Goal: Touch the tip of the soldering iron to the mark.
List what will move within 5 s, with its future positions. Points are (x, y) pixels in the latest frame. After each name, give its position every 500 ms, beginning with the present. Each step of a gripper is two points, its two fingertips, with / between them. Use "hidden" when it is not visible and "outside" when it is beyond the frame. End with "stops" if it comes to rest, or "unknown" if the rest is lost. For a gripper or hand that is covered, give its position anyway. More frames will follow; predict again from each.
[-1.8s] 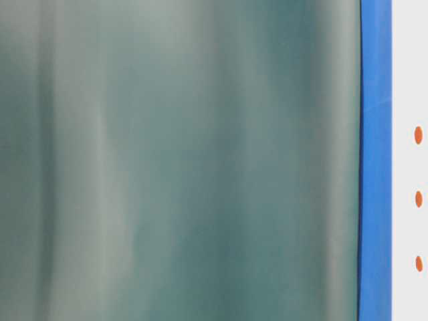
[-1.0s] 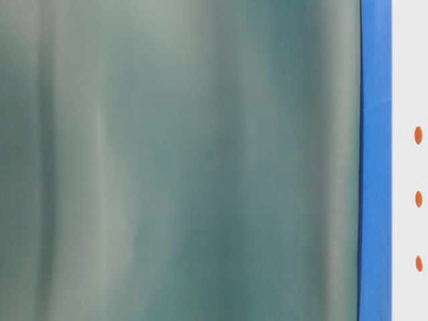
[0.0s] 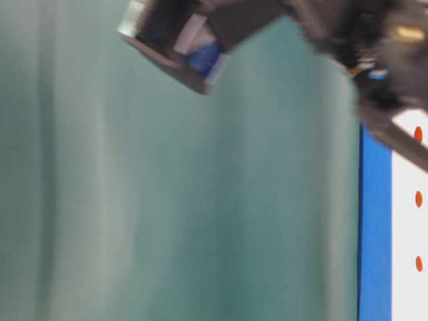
red-handled soldering iron: hidden hidden hidden hidden (347, 178) (298, 165) (288, 163) (286, 151) (304, 131) (314, 120) (321, 127)
black robot gripper: outside outside outside outside (378, 159)/(369, 167) (323, 142)/(317, 152) (305, 145)/(299, 151) (300, 135)/(295, 141) (317, 113)/(313, 120) (327, 101)/(322, 108) (332, 108)/(328, 115)

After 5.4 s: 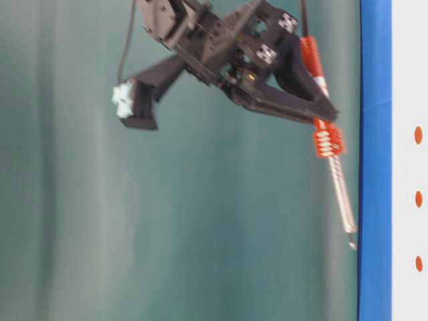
red-handled soldering iron: (326, 132) (382, 150) (385, 152) (389, 152) (389, 152) (389, 152) (363, 150) (294, 145) (287, 132) (290, 87) (291, 79)
black robot gripper: (337, 113)/(332, 120) (394, 131)/(389, 140) (398, 133)/(392, 142) (402, 132)/(396, 141) (402, 132)/(396, 141) (402, 132)/(396, 141) (375, 131)/(370, 139) (306, 127)/(302, 134) (299, 114)/(294, 121) (302, 68)/(298, 76) (303, 59)/(298, 67)

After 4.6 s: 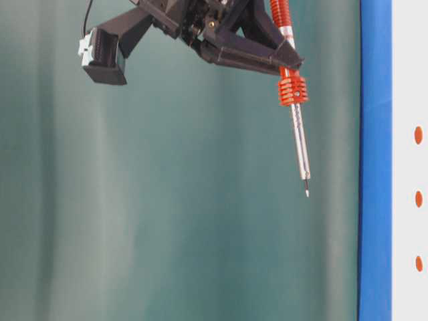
red-handled soldering iron: (291, 80) (291, 79) (290, 78) (299, 78) (350, 84) (375, 85) (389, 85) (389, 85) (389, 85) (353, 86) (323, 74)
black robot gripper: (303, 60)/(298, 68) (303, 59)/(298, 67) (302, 58)/(297, 66) (310, 58)/(305, 66) (361, 64)/(356, 72) (388, 64)/(382, 74) (403, 64)/(397, 74) (403, 64)/(397, 74) (403, 64)/(397, 74) (365, 66)/(359, 75) (334, 53)/(329, 62)

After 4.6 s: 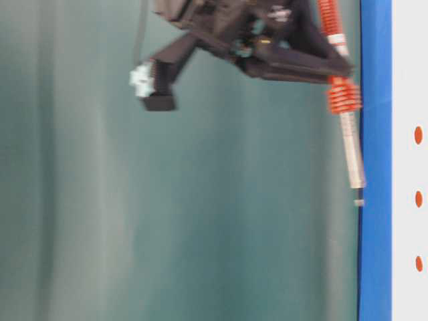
red-handled soldering iron: (342, 87) (317, 70) (292, 53) (281, 28) (280, 16) (288, 16) (332, 17) (377, 20) (386, 21) stops
black robot gripper: (353, 67)/(348, 76) (328, 49)/(323, 58) (304, 32)/(298, 40) outside outside outside (368, 0)/(363, 5) (388, 0)/(383, 7) (398, 0)/(392, 7) stops

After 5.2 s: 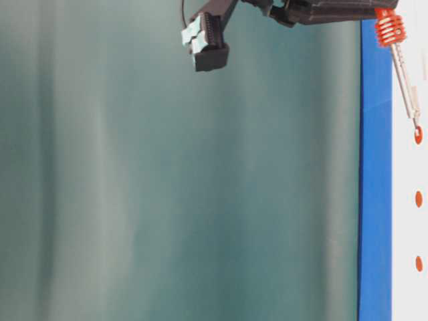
red-handled soldering iron: (387, 21) (348, 30) (309, 39) (289, 49) (339, 61) (368, 143) (400, 196) hidden hidden hidden hidden
black robot gripper: (399, 0)/(394, 7) outside outside outside outside (405, 158)/(392, 171) outside outside outside outside (427, 144)/(415, 155)

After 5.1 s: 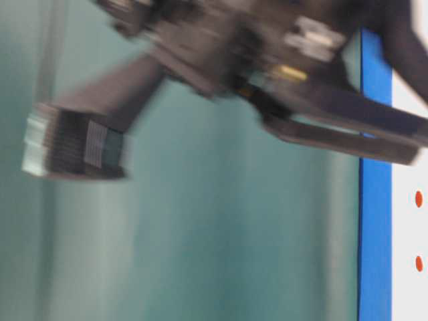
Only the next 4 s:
black robot gripper: (427, 144)/(415, 155) (363, 155)/(356, 163) (304, 135)/(299, 141) (238, 54)/(233, 61) outside outside outside outside outside

